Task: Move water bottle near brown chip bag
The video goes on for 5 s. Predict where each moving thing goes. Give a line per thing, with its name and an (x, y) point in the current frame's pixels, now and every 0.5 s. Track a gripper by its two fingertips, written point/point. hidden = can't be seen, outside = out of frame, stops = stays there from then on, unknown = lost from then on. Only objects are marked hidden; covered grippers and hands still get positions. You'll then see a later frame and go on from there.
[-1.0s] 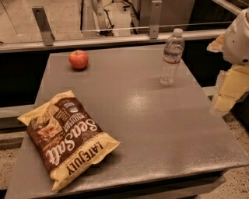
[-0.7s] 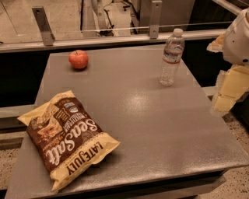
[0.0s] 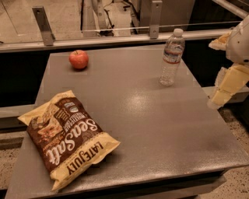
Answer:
clear plastic water bottle: (172, 58) (172, 58) (172, 58) (172, 58) (172, 58) (171, 58) (169, 59) (170, 56) (173, 51) (155, 56) (137, 61)
robot gripper with yellow fingers: (211, 106)/(210, 45) (200, 98)/(201, 43) (188, 90)/(193, 42) (179, 84)/(185, 42) (172, 82)/(180, 44) (165, 78)/(173, 48) (156, 70)/(162, 52) (159, 64)/(163, 51) (161, 59)/(165, 47) (144, 64)/(147, 51) (127, 70)/(130, 56)

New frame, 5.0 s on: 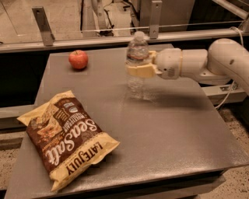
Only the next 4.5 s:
clear plastic water bottle: (137, 61) (114, 65) (101, 72) (94, 78) (93, 82) (92, 83) (92, 84) stops
robot gripper with yellow fingers: (127, 70)/(130, 56) (104, 75)/(105, 60) (90, 82)/(91, 67) (84, 89)/(85, 73) (83, 92)/(83, 76) (82, 93)/(83, 77) (82, 98)/(83, 76) (86, 105)/(86, 74) (97, 114)/(91, 70) (124, 97)/(121, 50)

